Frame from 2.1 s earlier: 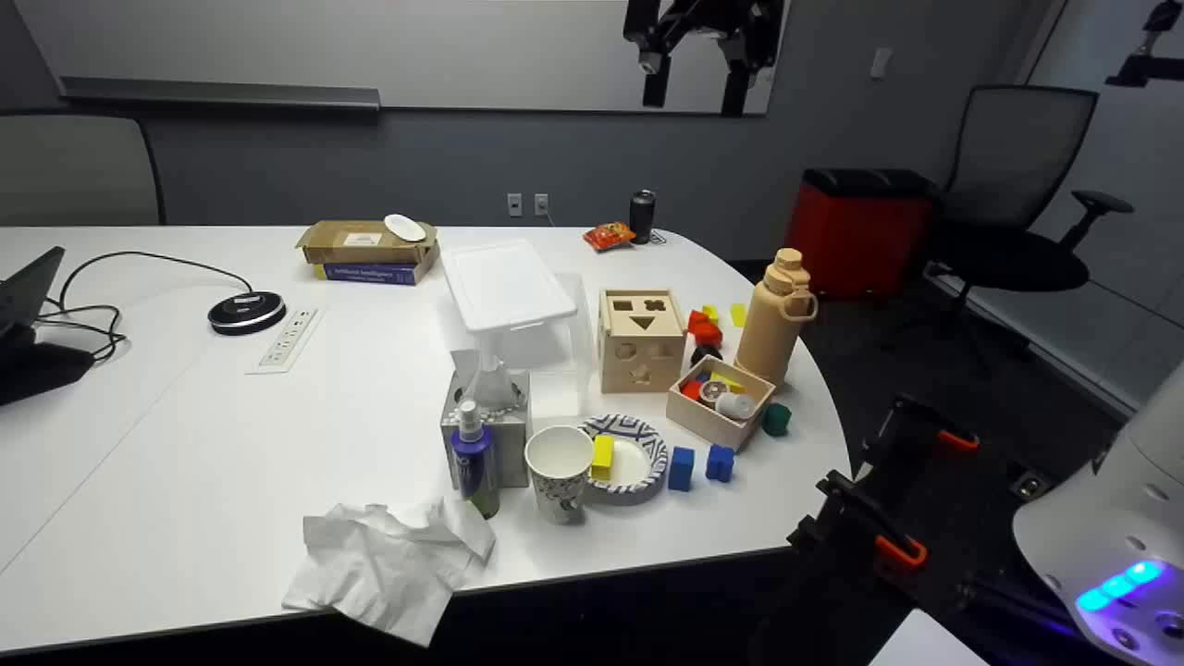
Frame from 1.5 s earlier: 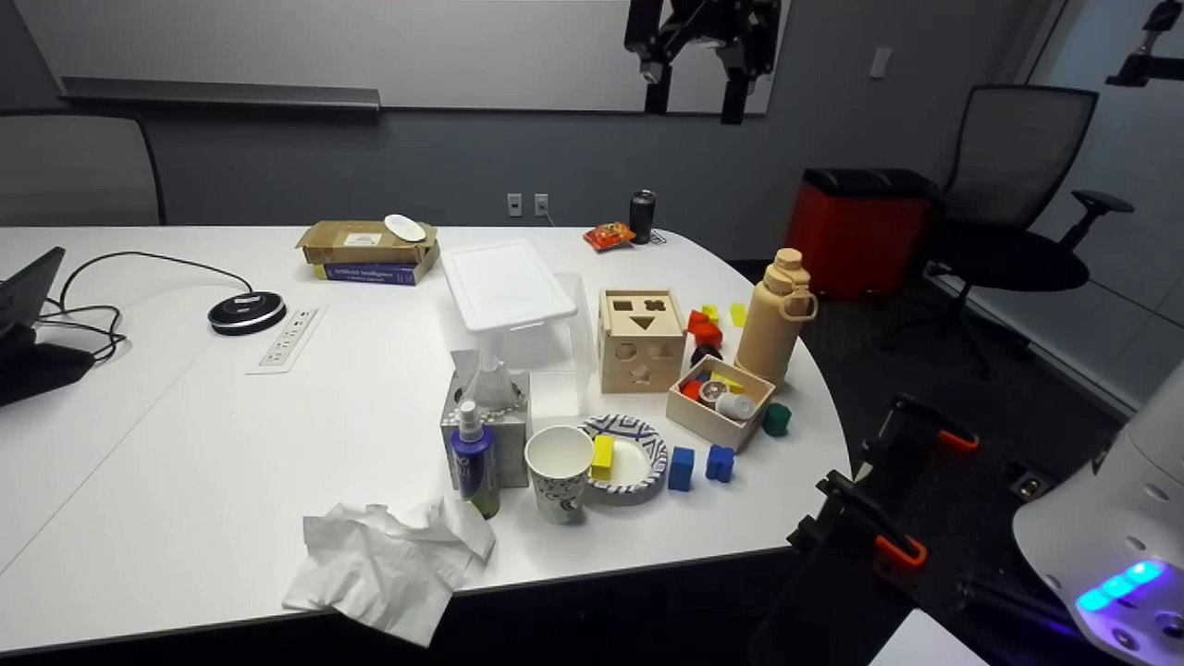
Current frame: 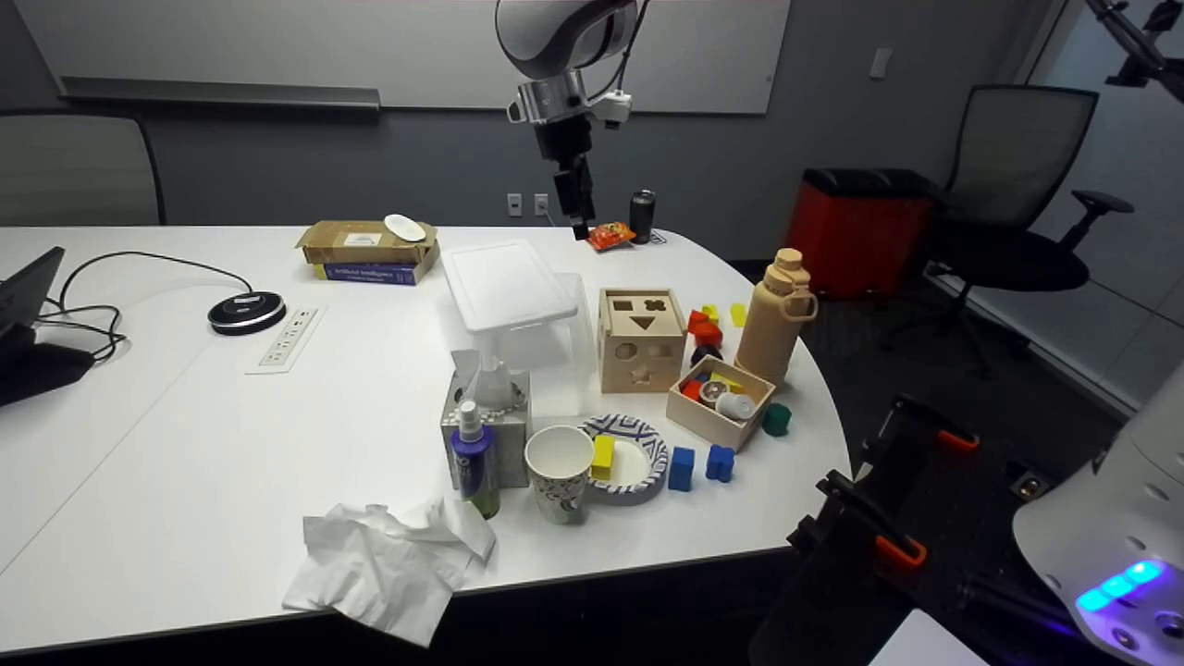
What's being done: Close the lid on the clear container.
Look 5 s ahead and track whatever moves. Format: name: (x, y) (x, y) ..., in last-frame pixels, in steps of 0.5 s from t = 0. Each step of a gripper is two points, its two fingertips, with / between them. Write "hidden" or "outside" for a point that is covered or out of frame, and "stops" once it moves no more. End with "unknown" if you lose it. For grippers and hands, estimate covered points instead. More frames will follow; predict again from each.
gripper: (588, 220)/(583, 239) (576, 257)/(577, 274) (565, 287)/(565, 305) (557, 304)/(555, 322) (559, 306)/(556, 323) (566, 312)/(564, 328) (569, 314)/(566, 330) (570, 318)/(567, 332) (571, 323)/(568, 336) stops

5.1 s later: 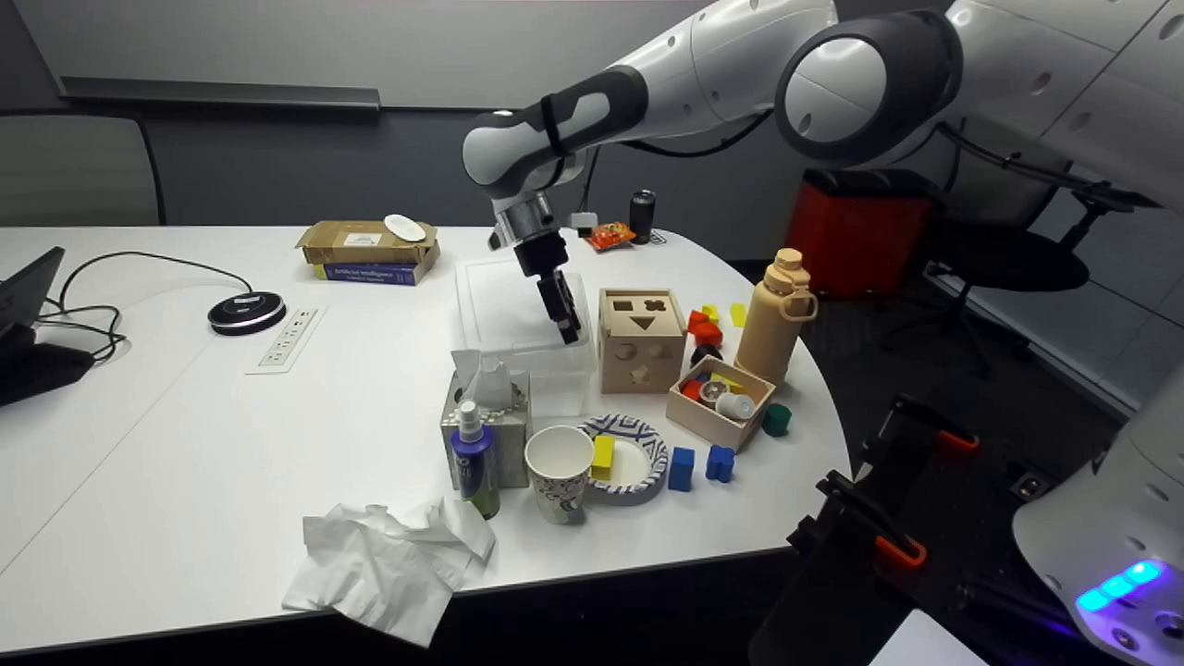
gripper: (574, 331)/(572, 342) (577, 336)/(575, 346) (580, 341)/(579, 349) (572, 331)/(570, 340) (555, 330)/(553, 343) (553, 341)/(550, 355) (559, 345)/(557, 359) (563, 347)/(561, 361) (566, 352)/(566, 365) (574, 353)/(573, 365) (579, 356)/(579, 367)

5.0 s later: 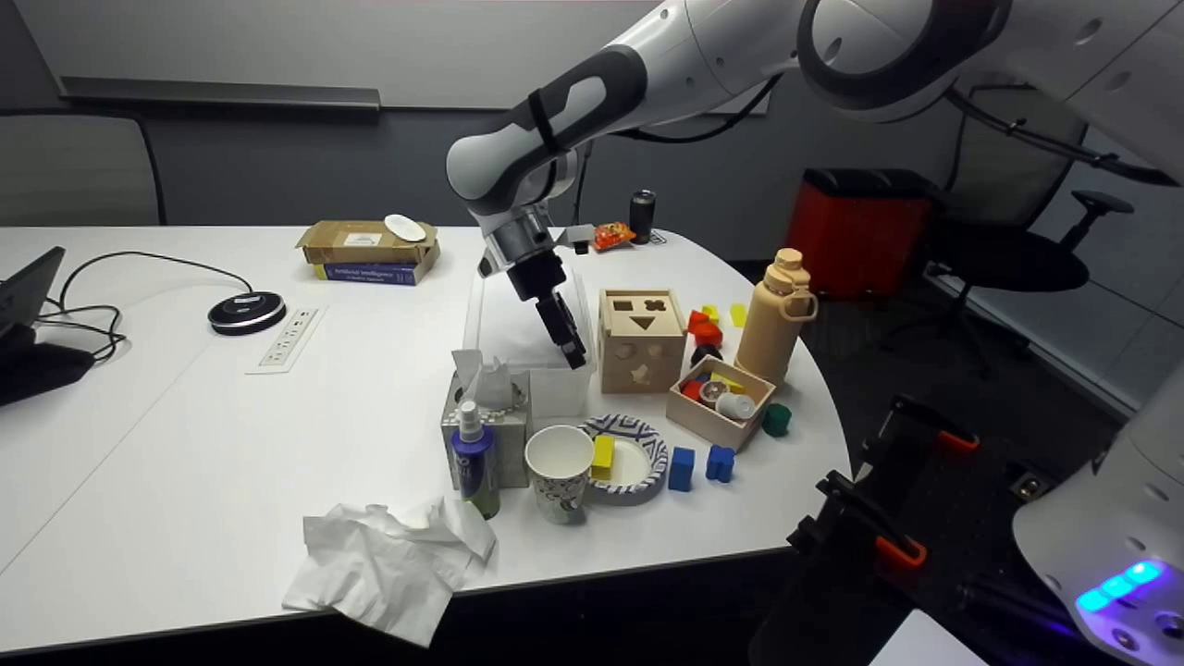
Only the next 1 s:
gripper: (579, 356)/(579, 367) (576, 338)/(575, 347) (575, 277)/(564, 290)

